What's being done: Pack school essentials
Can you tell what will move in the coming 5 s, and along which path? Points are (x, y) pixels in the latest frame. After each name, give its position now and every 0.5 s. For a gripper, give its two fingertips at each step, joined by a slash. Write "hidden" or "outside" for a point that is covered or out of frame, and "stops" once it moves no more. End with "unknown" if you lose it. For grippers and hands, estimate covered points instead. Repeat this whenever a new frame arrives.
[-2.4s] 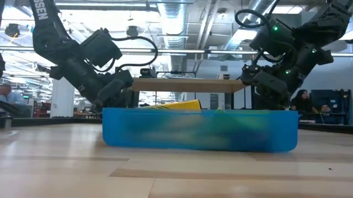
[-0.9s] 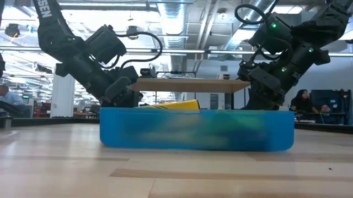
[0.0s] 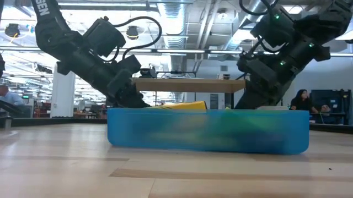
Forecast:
translucent blue pencil box: (208, 130) (206, 131) (200, 131) (172, 134) (176, 136) (176, 136) (176, 136) (173, 123) (172, 119) (172, 121) (169, 123)
yellow crayon box: (177, 115) (175, 115) (169, 115) (147, 115) (147, 115) (147, 115) (147, 115) (144, 103) (143, 101) (142, 104) (138, 108)
green sticky note pad: (245, 123) (243, 123) (236, 123) (205, 123) (211, 124) (211, 124) (211, 124) (206, 113) (204, 110) (204, 110) (202, 114)
red and dark stationery item: hidden hidden hidden (230, 144) (234, 147) (234, 147) (234, 147) (238, 131) (239, 126) (237, 129) (233, 135)
robot's left gripper: (151, 113)/(151, 113) (146, 120)/(146, 120) (160, 135)/(161, 135) (162, 130)/(163, 130) (162, 93)/(162, 92) (148, 55)/(145, 52) (117, 114)/(106, 113) (139, 128)/(133, 129) (141, 129)/(135, 129) (136, 131)/(129, 131) (131, 132)/(124, 132)
robot's right gripper: (233, 111)/(233, 111) (247, 123)/(247, 123) (246, 133)/(246, 133) (234, 125)/(234, 125) (229, 120)/(229, 120) (230, 122)/(230, 122) (219, 136)/(219, 136) (210, 117)/(210, 117) (210, 98)/(211, 98) stops

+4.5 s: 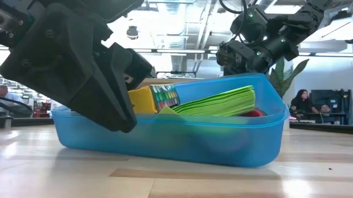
translucent blue pencil box: (172, 121) (169, 123) (164, 126) (169, 111) (190, 100) (170, 101) (144, 112) (143, 122) (143, 122) (143, 117) (142, 109)
yellow crayon box: (142, 104) (138, 108) (132, 113) (133, 114) (162, 118) (123, 115) (60, 115) (42, 117) (42, 117) (42, 117) (44, 114)
green sticky note pad: (204, 110) (202, 114) (198, 120) (199, 118) (220, 120) (199, 120) (160, 117) (143, 114) (143, 114) (143, 114) (144, 111)
red and dark stationery item: (237, 129) (232, 135) (224, 144) (226, 144) hidden hidden (211, 162) (207, 169) (207, 169) (207, 169) (209, 166)
robot's left gripper: (136, 131)/(129, 131) (131, 132)/(123, 132) (129, 127)/(122, 127) (148, 120)/(143, 119) (175, 118)/(174, 118) (147, 66)/(144, 63) outside (126, 49)/(123, 46) (125, 35)/(120, 32) outside outside
robot's right gripper: (210, 97)/(210, 97) (209, 97)/(209, 97) (201, 86)/(201, 86) (197, 68)/(197, 68) (204, 61)/(204, 61) (205, 54)/(205, 54) (208, 46)/(208, 46) (200, 53)/(200, 53) (201, 52)/(201, 52) (201, 39)/(201, 39) (205, 6)/(205, 7)

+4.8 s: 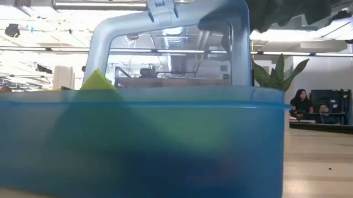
translucent blue pencil box: (142, 114) (141, 103) (122, 94) (138, 119) (178, 125) (195, 124) (198, 124) (197, 124) (195, 122) stops
yellow crayon box: (42, 117) (46, 109) (40, 118) (63, 123) (134, 121) (163, 120) (166, 120) (169, 121) (177, 122) (182, 122) (182, 122)
green sticky note pad: (143, 114) (144, 106) (132, 116) (146, 115) (197, 117) (209, 118) (209, 118) (215, 118) (227, 119) (234, 119) (234, 119)
red and dark stationery item: (207, 169) (211, 162) hidden (218, 167) (233, 149) hidden hidden hidden hidden hidden hidden
robot's left gripper: outside (137, 0)/outside (86, 2)/outside (58, 97)/(47, 93) (144, 100)/(143, 99) (162, 103)/(162, 102) (163, 103)/(163, 103) (161, 105)/(161, 104) (162, 97)/(163, 96) (164, 50)/(164, 48) (166, 51)/(166, 51)
robot's right gripper: (203, 24)/(202, 25) outside (177, 49)/(177, 49) (177, 47)/(177, 48) (187, 58)/(186, 59) (195, 53)/(195, 53) (208, 100)/(208, 101) (224, 122)/(224, 122) (233, 91)/(233, 91) (223, 49)/(223, 49) (241, 54)/(241, 54)

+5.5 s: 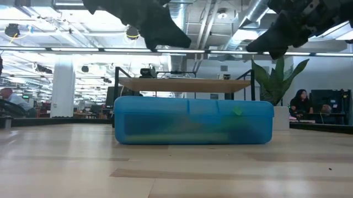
robot's left gripper: (189, 43)/(189, 42) (164, 33)/(164, 31) (124, 25)/(124, 23) (102, 25)/(102, 24) (90, 28)/(89, 27) (87, 30)/(85, 28) (86, 37)/(84, 35) (86, 37)/(84, 36) (86, 35)/(83, 33) (88, 38)/(87, 36) (88, 42)/(86, 40)
robot's right gripper: (248, 47)/(248, 47) (248, 46)/(248, 47) (253, 22)/(252, 22) (267, 9)/(266, 9) (275, 32)/(275, 32) (273, 51)/(273, 52) (275, 51)/(274, 51) (275, 51)/(275, 52) (274, 54)/(273, 54) (272, 57)/(272, 58) (272, 56)/(271, 57)

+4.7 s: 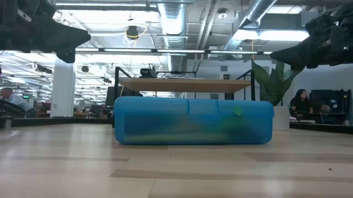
robot's left gripper: (88, 38)/(87, 36) (88, 41)/(86, 39) (88, 41)/(86, 39) (88, 41)/(86, 39) (88, 41)/(86, 39) (88, 41)/(86, 39) (88, 41)/(87, 39) (91, 43)/(90, 42) stops

